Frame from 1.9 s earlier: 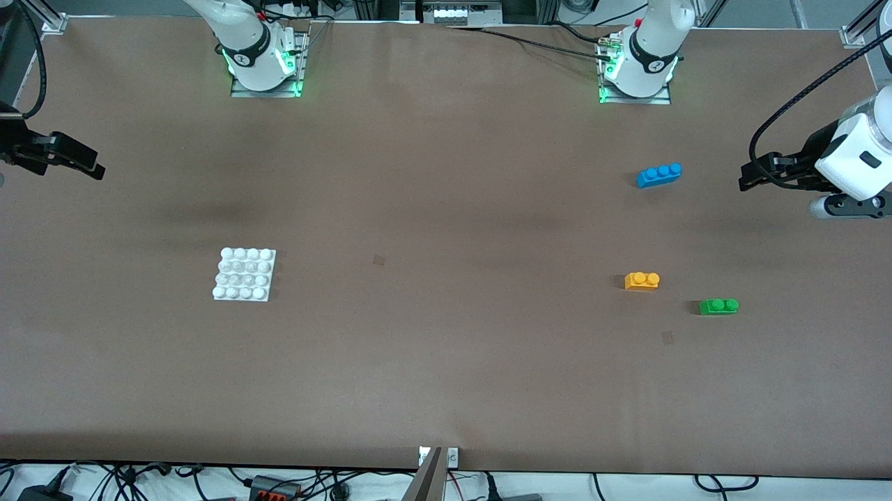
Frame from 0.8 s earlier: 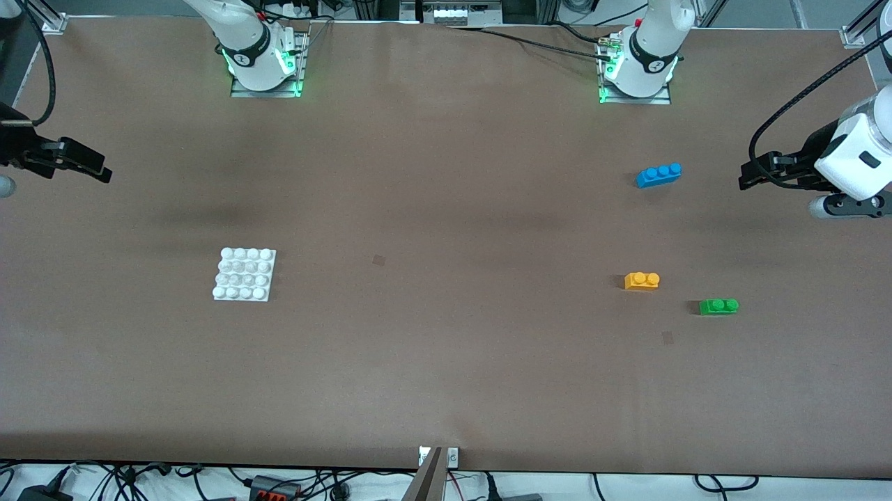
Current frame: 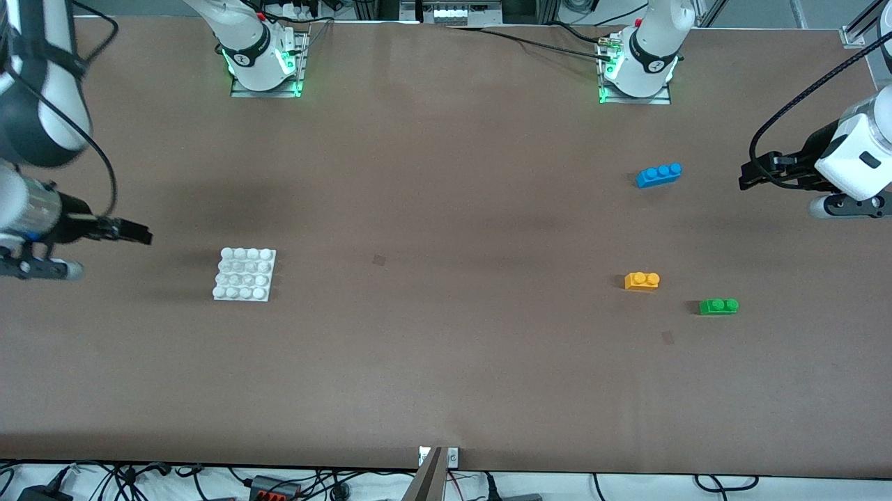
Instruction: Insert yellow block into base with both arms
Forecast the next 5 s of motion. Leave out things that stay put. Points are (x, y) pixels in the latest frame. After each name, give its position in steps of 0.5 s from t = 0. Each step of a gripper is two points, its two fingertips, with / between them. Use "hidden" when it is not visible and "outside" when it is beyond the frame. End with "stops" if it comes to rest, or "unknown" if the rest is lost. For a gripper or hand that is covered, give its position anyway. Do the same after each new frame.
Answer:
white studded base: (245, 274) (245, 274) (245, 274) (248, 274) (255, 274) (262, 274) (298, 275) (343, 276) (381, 277) (415, 270) (445, 263)
robot's left gripper: (743, 184)/(797, 183) (743, 184)/(797, 183) (743, 184)/(797, 183) (743, 184)/(797, 183) (743, 184)/(797, 183) (743, 184)/(797, 182) (700, 229)/(746, 228) (662, 261)/(702, 260) (639, 268)/(677, 269) (633, 273)/(670, 277) (631, 273)/(668, 277)
robot's right gripper: (103, 235)/(148, 239) (172, 263)/(211, 269) (216, 266)/(251, 271) (225, 269)/(259, 274) (229, 271)/(255, 275) (241, 271)/(266, 274) (267, 271)/(289, 271) (322, 275)/(345, 274) (372, 277)/(394, 276) (400, 268)/(422, 268) (437, 261)/(460, 261)

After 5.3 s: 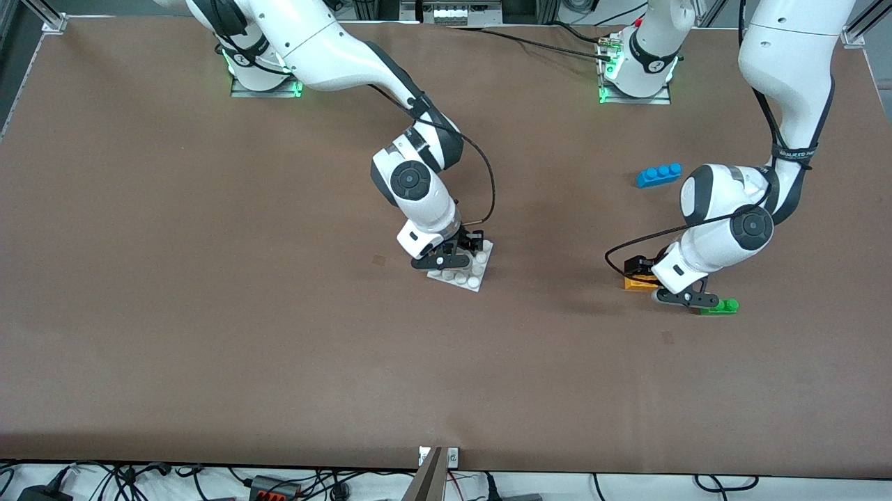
yellow block: (641, 281) (640, 281) (640, 281) (640, 281) (631, 276) (616, 267) (600, 259) (571, 253) (531, 250) (491, 246) (472, 245)
robot's left gripper: (630, 274)/(666, 278) (628, 276)/(664, 280) (626, 279)/(662, 283) (626, 279)/(660, 283) (628, 280)/(656, 283) (626, 279)/(651, 282) (596, 257)/(623, 260) (543, 242)/(572, 247) (483, 228)/(510, 234) (448, 230)/(474, 237) (456, 239)/(481, 246)
robot's right gripper: (449, 255)/(472, 254) (428, 255)/(456, 254) (300, 261)/(346, 262) (147, 229)/(198, 227) (109, 207)/(160, 208) (88, 197)/(138, 199) (26, 156)/(80, 161) (48, 149)/(101, 153) (42, 150)/(94, 154) stops

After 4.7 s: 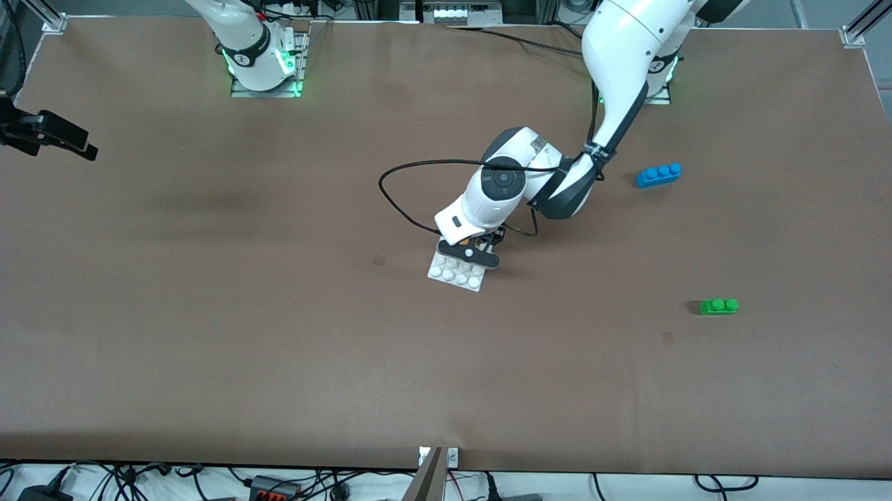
robot's left gripper: (451, 233)/(476, 240) (456, 242)/(481, 250) (449, 242)/(474, 250) (453, 248)/(478, 256) (454, 245)/(479, 253) (454, 243)/(478, 251) (451, 241)/(476, 250) (450, 243)/(475, 252) (452, 244)/(477, 253) stops

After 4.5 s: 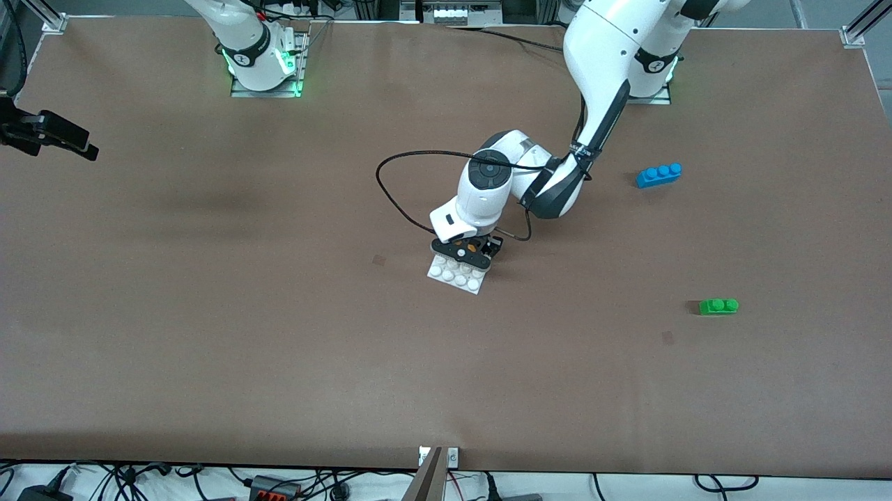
yellow block: (468, 245) (474, 249) (480, 253) (486, 257) (481, 255) (481, 255) (479, 255) (478, 256) (477, 258) (479, 261) (492, 267)
robot's left gripper: (453, 245)/(477, 254) (458, 249)/(482, 259) (465, 256)/(490, 265) (471, 256)/(496, 266) (467, 251)/(491, 262) (467, 251)/(491, 262) (466, 252)/(490, 264) (465, 254)/(489, 265) (460, 251)/(493, 267) (455, 256)/(489, 273) (471, 259)/(507, 275)

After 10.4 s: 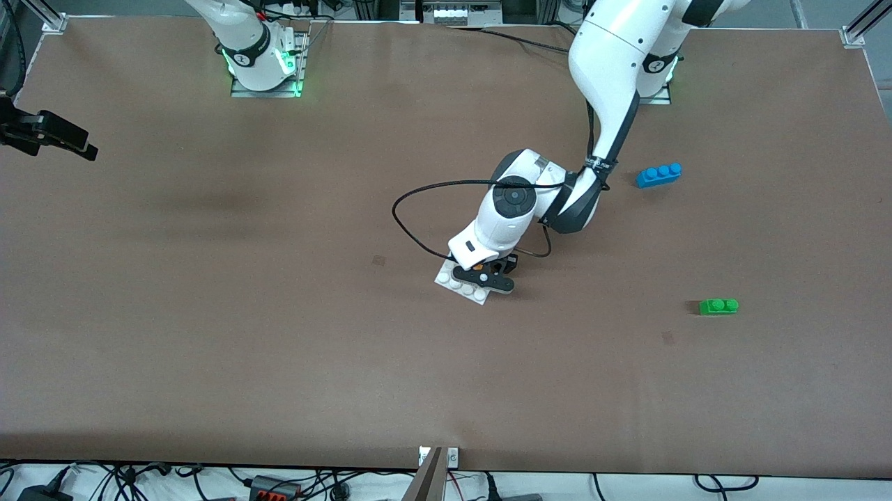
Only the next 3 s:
robot's left gripper: (464, 265)/(489, 271) (457, 257)/(482, 265) (460, 253)/(495, 263) (504, 260)/(545, 267) (628, 262)/(671, 259) (712, 231)/(761, 227) (720, 199)/(772, 196)

